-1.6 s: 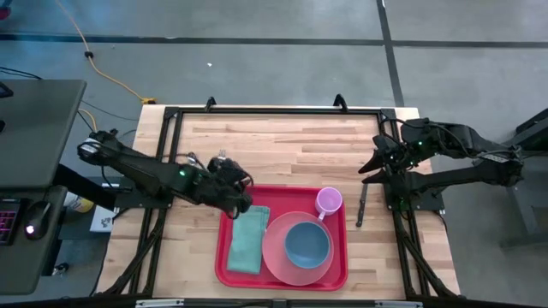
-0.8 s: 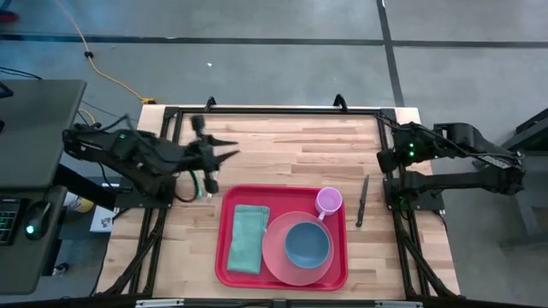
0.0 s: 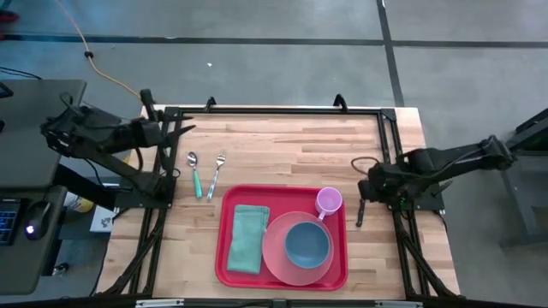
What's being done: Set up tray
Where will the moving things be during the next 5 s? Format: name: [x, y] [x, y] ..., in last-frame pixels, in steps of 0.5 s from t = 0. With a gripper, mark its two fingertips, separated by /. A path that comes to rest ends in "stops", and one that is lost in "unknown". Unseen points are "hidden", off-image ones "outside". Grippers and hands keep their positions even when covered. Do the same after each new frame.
black-handled knife: [363, 201] [363, 201] [363, 201] [363, 201] [363, 201] [363, 201] [362, 201] [360, 195] [358, 176] [356, 155] [331, 145]
robot's right gripper: [370, 200]/[378, 201] [358, 212]/[365, 212] [359, 214]/[367, 214] [354, 207]/[364, 208] [353, 210]/[361, 211] [357, 210]/[361, 211] [357, 210]/[359, 210] [355, 205]/[357, 205] [359, 198]/[361, 198] [356, 168]/[358, 168] [336, 155]/[337, 154]

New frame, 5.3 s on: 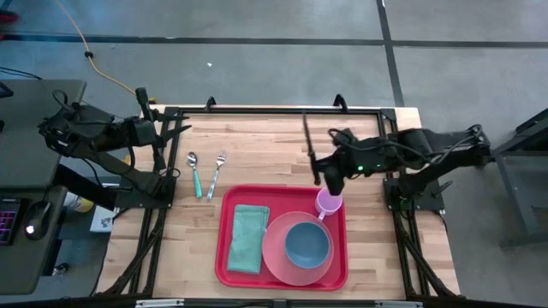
black-handled knife: [311, 148] [260, 186] [244, 219] [246, 217] [238, 213] [236, 215] [240, 226] [243, 233] [245, 236] [247, 240] [245, 235]
robot's left gripper: [189, 117]/[192, 126] [189, 117]/[192, 126] [189, 117]/[191, 126] [189, 117]/[191, 126] [189, 117]/[191, 126] [189, 117]/[191, 127] [189, 117]/[191, 127] [187, 116]/[189, 125] [179, 112]/[182, 121] stops
robot's right gripper: [317, 164]/[317, 163] [266, 200]/[267, 199] [245, 232]/[246, 231] [251, 238]/[252, 237] [242, 234]/[244, 233] [242, 222]/[243, 222] [242, 238]/[244, 238] [241, 250]/[242, 249] [245, 249]/[246, 249] [246, 253]/[247, 252] [243, 246]/[245, 246]

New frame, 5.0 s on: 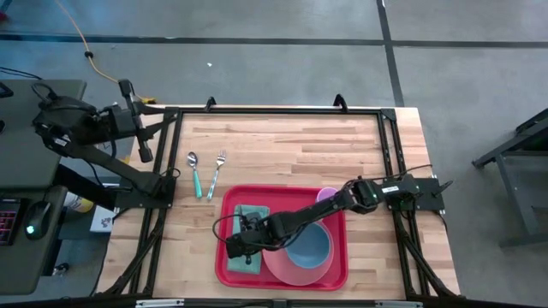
robot's left gripper: [178, 110]/[180, 120] [173, 107]/[175, 116] [173, 107]/[176, 117] [174, 110]/[176, 119] [174, 110]/[176, 120] [174, 111]/[176, 120] [173, 109]/[176, 118] [174, 113]/[178, 121] [188, 143]/[192, 148] [228, 168]/[230, 174] [218, 137]/[222, 139]
robot's right gripper: [243, 246]/[245, 246] [242, 252]/[244, 252] [237, 251]/[242, 250] [231, 250]/[239, 248] [240, 231]/[247, 227] [253, 188]/[259, 182] [282, 138]/[288, 130] [347, 98]/[355, 91] [360, 87]/[368, 81] [400, 80]/[408, 74] [400, 106]/[407, 99]

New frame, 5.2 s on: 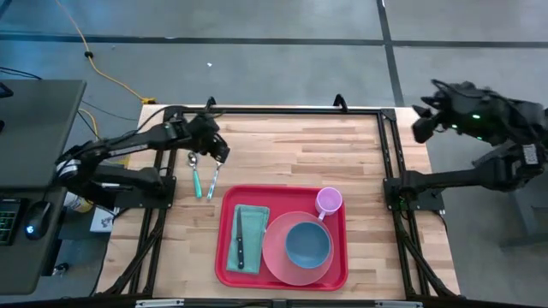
silver fork: [216, 175] [216, 175] [216, 175] [216, 175] [216, 175] [219, 176] [224, 175] [231, 170] [239, 192] [246, 220] [253, 229]
robot's left gripper: [220, 147]/[224, 149] [219, 160]/[223, 163] [212, 164]/[216, 166] [211, 166]/[221, 173] [214, 173]/[223, 179] [216, 177]/[216, 178] [227, 175]/[228, 175] [232, 172]/[233, 172] [233, 188]/[233, 188] [239, 227]/[239, 227] [259, 228]/[260, 228]
robot's right gripper: [410, 107]/[418, 101] [432, 103]/[440, 97] [434, 101]/[442, 95] [434, 101]/[442, 95] [434, 102]/[442, 95] [434, 101]/[442, 95] [434, 101]/[443, 94] [434, 102]/[442, 95] [434, 101]/[443, 94] [431, 103]/[439, 96] [427, 109]/[434, 100]

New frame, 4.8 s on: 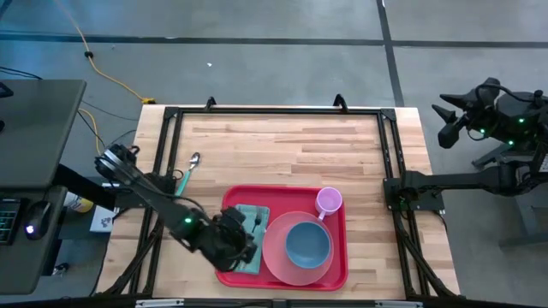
robot's left gripper: [252, 236]/[252, 237] [258, 224]/[258, 224] [247, 224]/[248, 224] [253, 232]/[254, 232] [254, 233]/[255, 233] [256, 232]/[257, 232] [255, 232]/[255, 232] [254, 234]/[255, 234] [254, 233]/[256, 234] [254, 232]/[258, 233] [251, 230]/[251, 230]
robot's right gripper: [429, 105]/[437, 98] [425, 113]/[431, 104] stops

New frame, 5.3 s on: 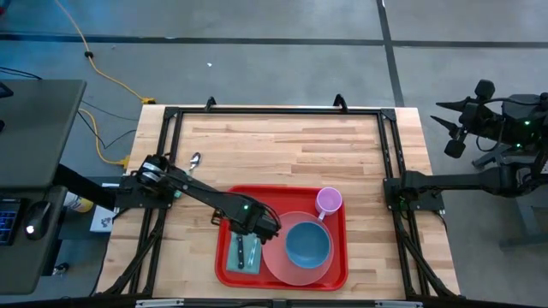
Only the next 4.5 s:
robot's left gripper: [241, 227]/[241, 227] [240, 234]/[242, 234] [243, 234]/[248, 236] [242, 243]/[249, 245] [237, 240]/[244, 242] [234, 240]/[241, 243] [239, 244]/[245, 246] [235, 240]/[242, 243] [234, 240]/[241, 243] [237, 244]/[244, 247]

